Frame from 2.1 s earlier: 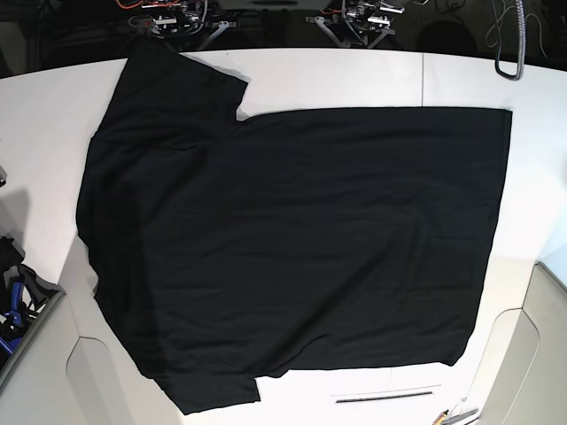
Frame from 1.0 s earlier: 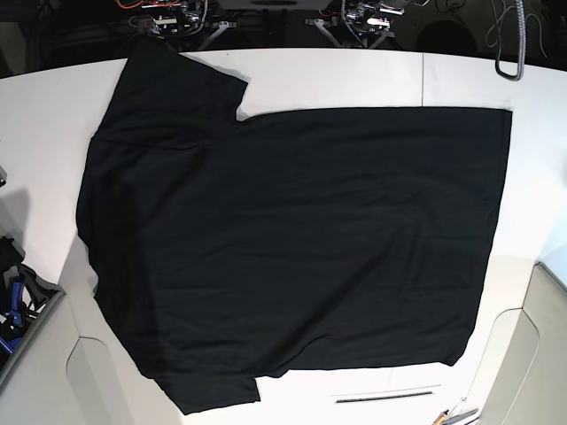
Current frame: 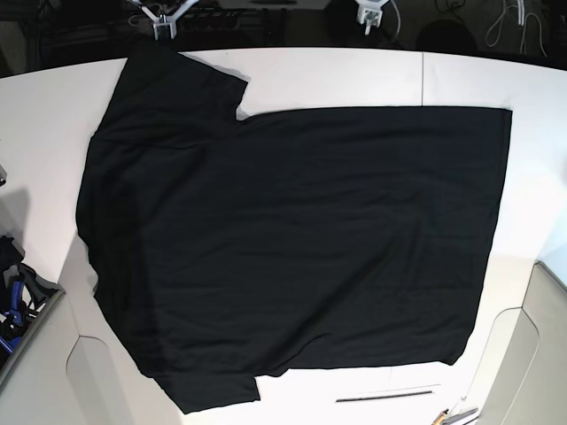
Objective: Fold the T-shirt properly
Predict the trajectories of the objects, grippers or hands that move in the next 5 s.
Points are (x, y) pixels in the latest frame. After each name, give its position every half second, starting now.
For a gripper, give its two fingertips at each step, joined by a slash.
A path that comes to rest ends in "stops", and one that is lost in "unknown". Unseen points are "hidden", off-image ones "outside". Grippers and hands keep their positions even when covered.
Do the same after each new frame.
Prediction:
robot's left gripper: (346, 5)/(345, 5) outside outside (433, 79)/(431, 78) (434, 96)/(433, 95) (434, 95)/(433, 94) (445, 102)/(432, 94) (473, 134)/(452, 123) (532, 141)/(515, 139) (516, 121)/(504, 124) (492, 118)/(491, 118)
robot's right gripper: (183, 14)/(183, 14) outside (136, 6)/(136, 6) (69, 112)/(69, 112) (10, 124)/(10, 124) (69, 160)/(53, 146) (108, 160)/(93, 149) (111, 154)/(110, 153) stops

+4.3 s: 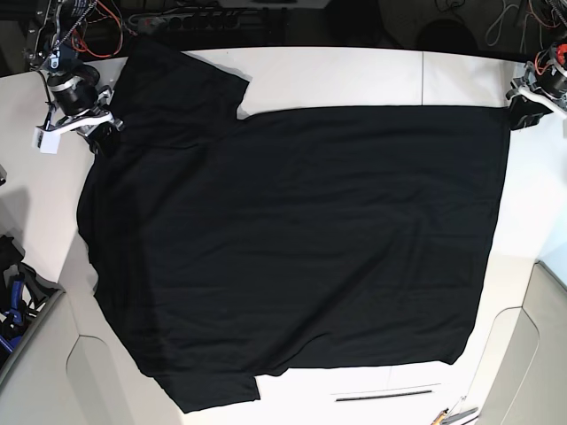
robot's left gripper: (520, 123)/(506, 125) (495, 117)/(485, 120) (492, 126)/(491, 126) (521, 122)/(521, 122) (543, 92)/(542, 93) (562, 146)/(561, 146) (560, 186)/(560, 186) (521, 206)/(521, 206) (535, 207)/(524, 209) outside/(559, 230) outside/(560, 230)
robot's right gripper: (112, 154)/(110, 153) (112, 154)/(110, 153) (108, 154)/(107, 153) (104, 136)/(103, 136) (81, 90)/(80, 90) (88, 160)/(87, 160) (105, 205)/(103, 204) (107, 206)/(106, 205) (101, 221)/(81, 217) (116, 133)/(96, 130) (164, 128)/(149, 123)

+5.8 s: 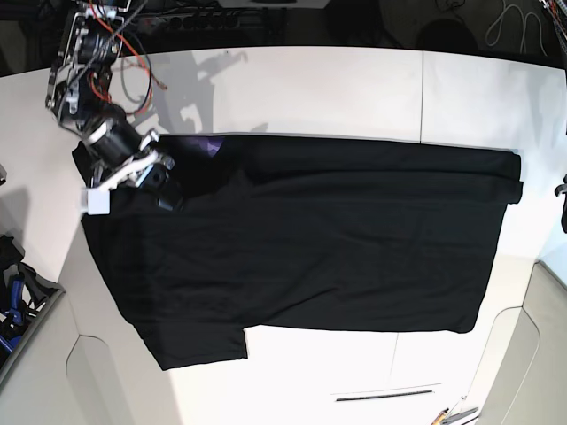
black T-shirt: (285, 236) (285, 236) (285, 236) (285, 233) (285, 216) (284, 199) (283, 182) (284, 163) (299, 154) stops
robot's left gripper: outside/(560, 230) outside/(559, 228) (524, 215)/(512, 212) (486, 189)/(485, 189) (476, 164)/(475, 164) (474, 125)/(473, 125) (466, 74)/(466, 74) (485, 69)/(484, 68) (523, 119)/(508, 113) (523, 125)/(508, 119) (523, 125)/(508, 119)
robot's right gripper: (180, 205)/(180, 205) (194, 274)/(173, 273) (151, 267)/(131, 265) (125, 198)/(125, 198) (117, 176)/(116, 176) (106, 136)/(106, 136) (106, 100)/(106, 100) (73, 112)/(72, 112) (44, 173)/(36, 174) (107, 244)/(85, 244) (159, 259)/(138, 259)

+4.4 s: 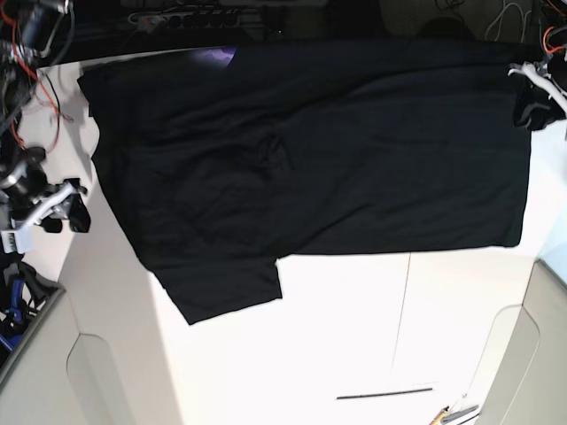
black T-shirt: (299, 154) (299, 154) (299, 154) (299, 154) (299, 154) (299, 154) (299, 155) (297, 158) (290, 164) (291, 154) (291, 132)
robot's left gripper: (523, 123)/(508, 117) (523, 125)/(508, 119) (528, 149)/(513, 144) (503, 194)/(484, 192) (520, 250)/(502, 253) (524, 235)/(508, 241) (515, 238)/(508, 242) (509, 255)/(508, 256) (496, 272)/(496, 272) (500, 237)/(500, 238) (527, 199)/(526, 199)
robot's right gripper: (87, 230)/(64, 230) (154, 260)/(134, 259) (169, 252)/(167, 252) (169, 253)/(167, 253) (169, 253)/(167, 253) (169, 253)/(167, 253) (169, 253)/(167, 253) (133, 262)/(132, 262) (131, 274)/(130, 274) (139, 233)/(138, 233) (100, 194)/(98, 195)

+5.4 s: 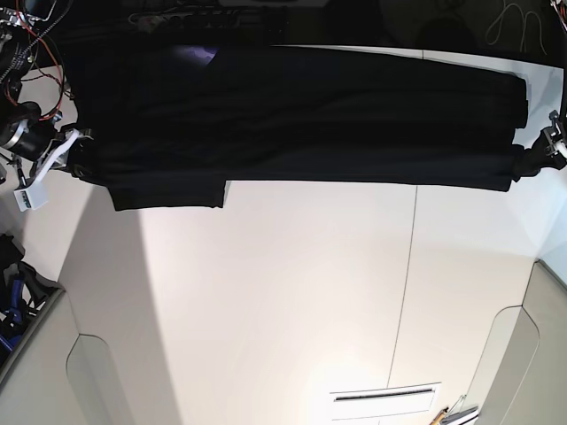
robot's right gripper: (95, 173)/(93, 173) (93, 213)/(74, 216) (129, 208)/(107, 206) (143, 208)/(142, 208) (191, 170)/(189, 171) (192, 134)/(191, 135) (203, 94)/(201, 95) (219, 76)/(202, 95) (84, 138)/(59, 144) (77, 123)/(58, 119) (87, 150)/(70, 146)

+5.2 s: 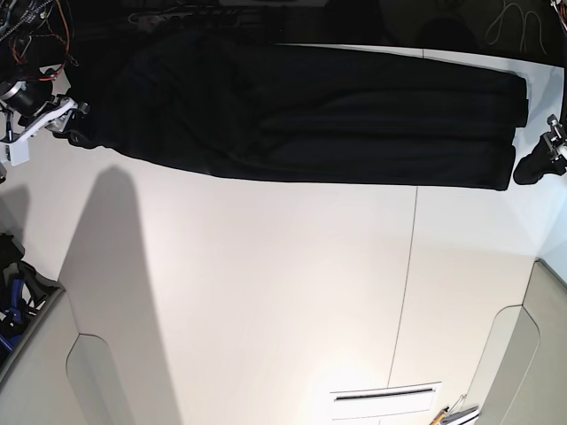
black T-shirt: (287, 111) (287, 111) (287, 111) (287, 111) (287, 111) (287, 111) (287, 113) (288, 117) (286, 121) (274, 130) (268, 131)
robot's right gripper: (90, 141)/(73, 137) (91, 143)/(85, 142) (82, 161)/(82, 161) (96, 123)/(79, 120) (95, 129)/(78, 126) (94, 141)/(86, 139) (91, 160)/(90, 160) (82, 171)/(81, 170) (85, 180)/(68, 173) (70, 200)/(50, 196) (66, 196)/(46, 192)

